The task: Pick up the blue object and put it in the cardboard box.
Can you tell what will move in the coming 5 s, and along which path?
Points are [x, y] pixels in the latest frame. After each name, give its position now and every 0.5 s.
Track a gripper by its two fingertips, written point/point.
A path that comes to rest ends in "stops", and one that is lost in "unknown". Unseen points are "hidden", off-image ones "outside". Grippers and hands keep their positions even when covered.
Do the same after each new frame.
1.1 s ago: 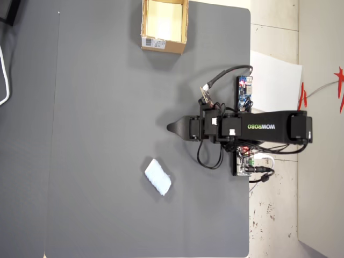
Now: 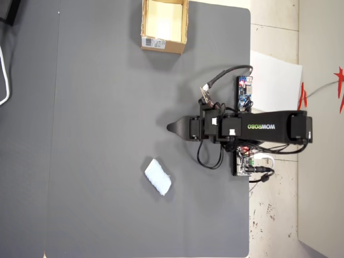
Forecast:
light blue sponge: [158, 177] [158, 177] [158, 177] [158, 177] [158, 177] [158, 177] [158, 177] [158, 177] [161, 174] [163, 147] [162, 107]
black robot gripper: [167, 127]/[169, 128] [167, 127]/[169, 128] [167, 127]/[169, 128] [167, 127]/[169, 128] [168, 143]/[171, 142] [168, 166]/[174, 161] [159, 178]/[171, 169] [152, 183]/[167, 172] [154, 179]/[165, 171] [156, 148]/[166, 144] [156, 101]/[164, 105]

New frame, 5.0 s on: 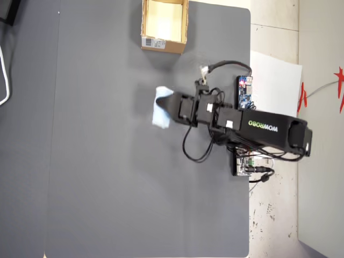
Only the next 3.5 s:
light blue sponge: [162, 107] [153, 29] [162, 5] [161, 8] stops
black robot gripper: [156, 101]/[164, 105] [151, 16]/[155, 28] [163, 0]/[164, 9] [162, 0]/[163, 11] [157, 10]/[159, 22] [146, 66]/[149, 70] [159, 123]/[162, 123] [167, 126]/[169, 126]

